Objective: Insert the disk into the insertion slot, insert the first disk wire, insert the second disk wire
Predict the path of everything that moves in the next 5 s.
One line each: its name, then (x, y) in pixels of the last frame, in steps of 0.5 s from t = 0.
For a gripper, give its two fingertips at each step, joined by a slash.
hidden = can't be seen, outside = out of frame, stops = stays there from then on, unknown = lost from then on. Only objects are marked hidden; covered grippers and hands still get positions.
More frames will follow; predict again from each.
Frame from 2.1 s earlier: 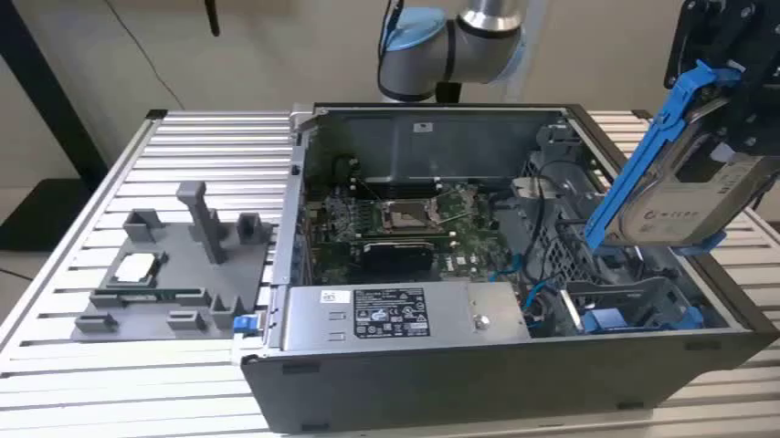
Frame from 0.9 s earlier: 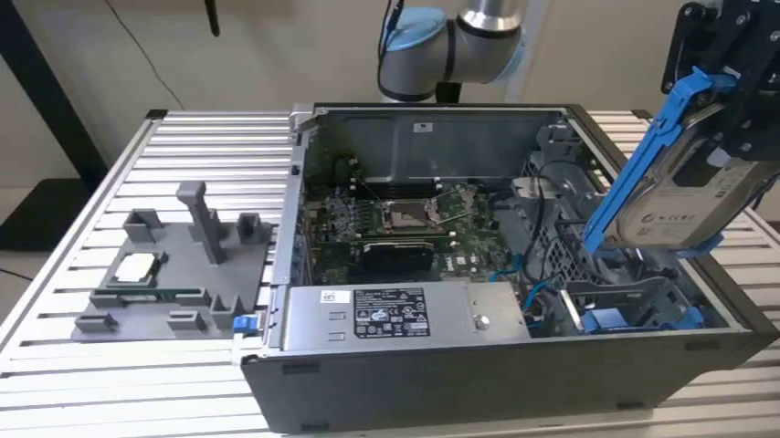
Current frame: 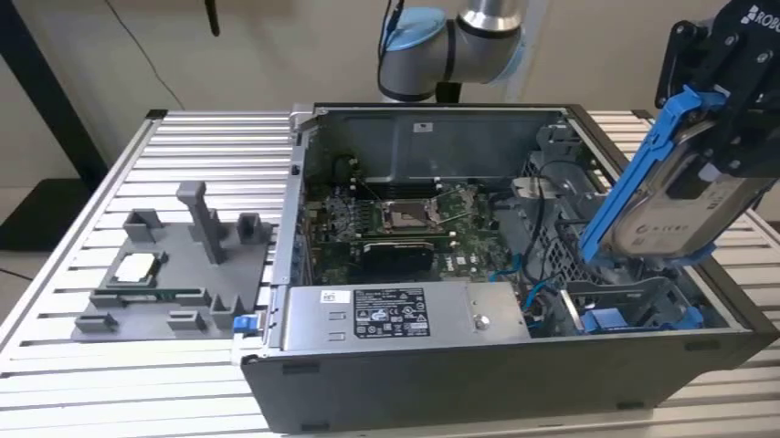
hard disk in blue caddy: (692, 186) (689, 193) (687, 196) (686, 197) (685, 199) (685, 201) (687, 205) (688, 208) (690, 212) stops
gripper: (663, 175)/(681, 194) (659, 181)/(677, 201) (657, 184)/(675, 203) (657, 185)/(674, 204) (656, 187)/(673, 206) (657, 190)/(674, 210) (658, 194)/(676, 214) (660, 197)/(677, 217) (661, 200)/(679, 221) (662, 203)/(680, 224) (664, 206)/(682, 227)

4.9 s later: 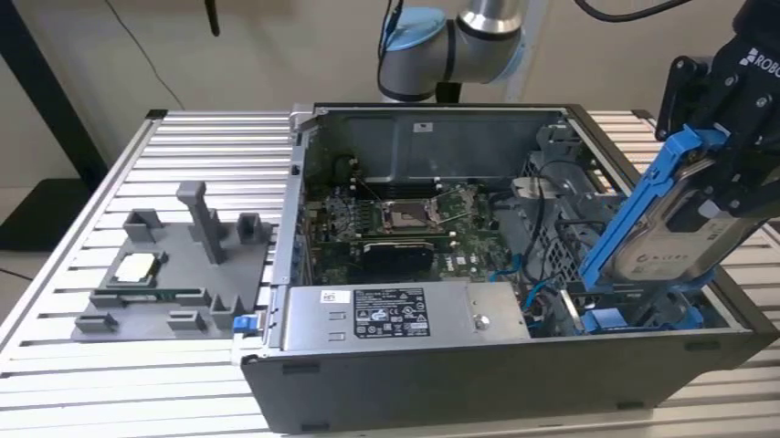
hard disk in blue caddy: (692, 217) (694, 219) (696, 222) (696, 223) (697, 223) (695, 226) (691, 230) (687, 233) (683, 237) (680, 241) (677, 245)
gripper: (663, 206)/(682, 227) (665, 209)/(683, 230) (666, 211)/(685, 233) (668, 213)/(686, 235) (668, 214)/(687, 235) (667, 214)/(686, 236) (663, 219)/(681, 240) (657, 219)/(674, 240) (655, 220)/(671, 242) (652, 220)/(667, 241) (649, 224)/(665, 245)

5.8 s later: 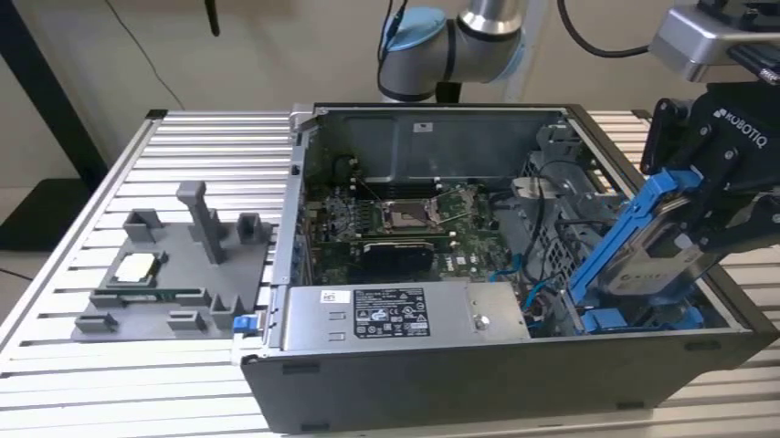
hard disk in blue caddy: (673, 251) (672, 254) (669, 260) (664, 267) (659, 274) (647, 288) (632, 304) (618, 322) (604, 339) stops
gripper: (646, 231)/(661, 252) (646, 235)/(661, 256) (642, 241)/(657, 262) (637, 248)/(651, 269) (632, 254)/(646, 275) (631, 255)/(644, 276) (628, 248)/(649, 282) (631, 243)/(653, 277) (637, 229)/(660, 262) (627, 217)/(649, 249) (616, 210)/(635, 241)

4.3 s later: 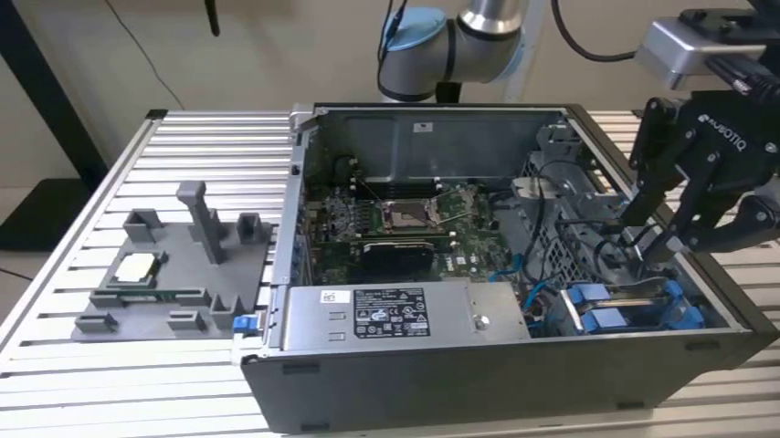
gripper: (633, 223)/(655, 256) (619, 211)/(640, 242) (612, 208)/(631, 239) (609, 209)/(626, 239) (610, 210)/(628, 241) (608, 210)/(625, 240) (609, 213)/(621, 236) (609, 214)/(620, 234) (613, 221)/(617, 229) (614, 225)/(618, 233) (616, 231)/(620, 239)

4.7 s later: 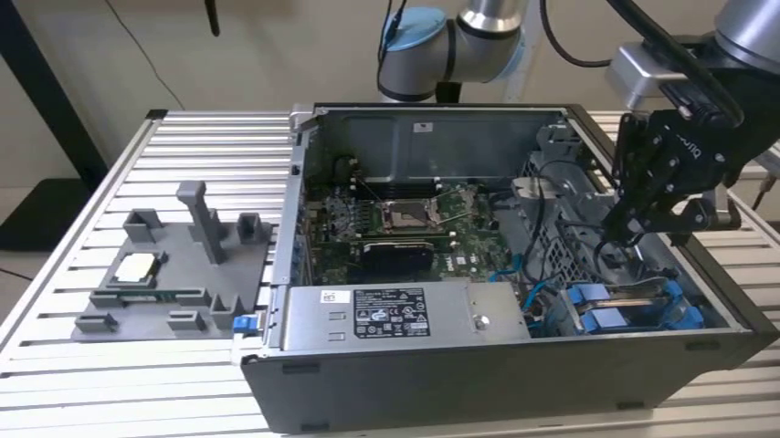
black disk cable: (590, 226) (591, 230) (592, 232) (595, 234) (598, 235) (601, 234) (605, 232) (609, 230) stops
gripper: (614, 227)/(619, 235) (616, 234)/(621, 242) (619, 239)/(624, 247) (624, 246)/(629, 254) (630, 253)/(635, 261) (636, 256)/(641, 264) (641, 257)/(646, 265) (646, 262)/(651, 270) (648, 267)/(654, 275) stops

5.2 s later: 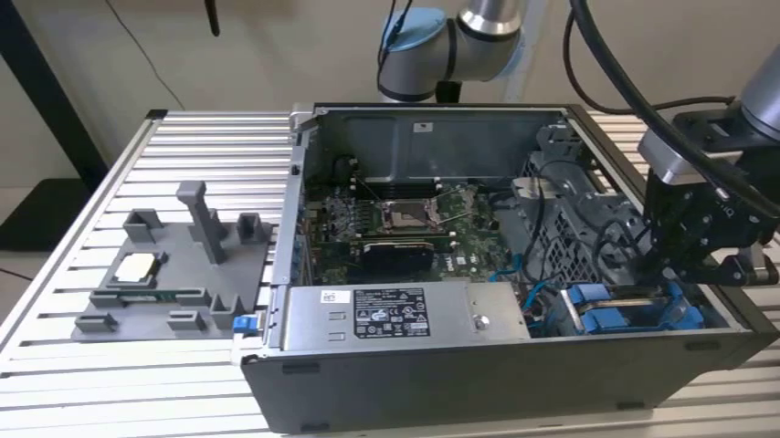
gripper: (649, 272)/(655, 280) (650, 273)/(655, 281) (649, 274)/(654, 282) (649, 275)/(654, 283) (648, 276)/(653, 284) (648, 276)/(652, 284) (646, 277)/(651, 285) (644, 279)/(649, 287) (646, 270)/(655, 285) (655, 259)/(664, 273) (665, 244)/(675, 258)

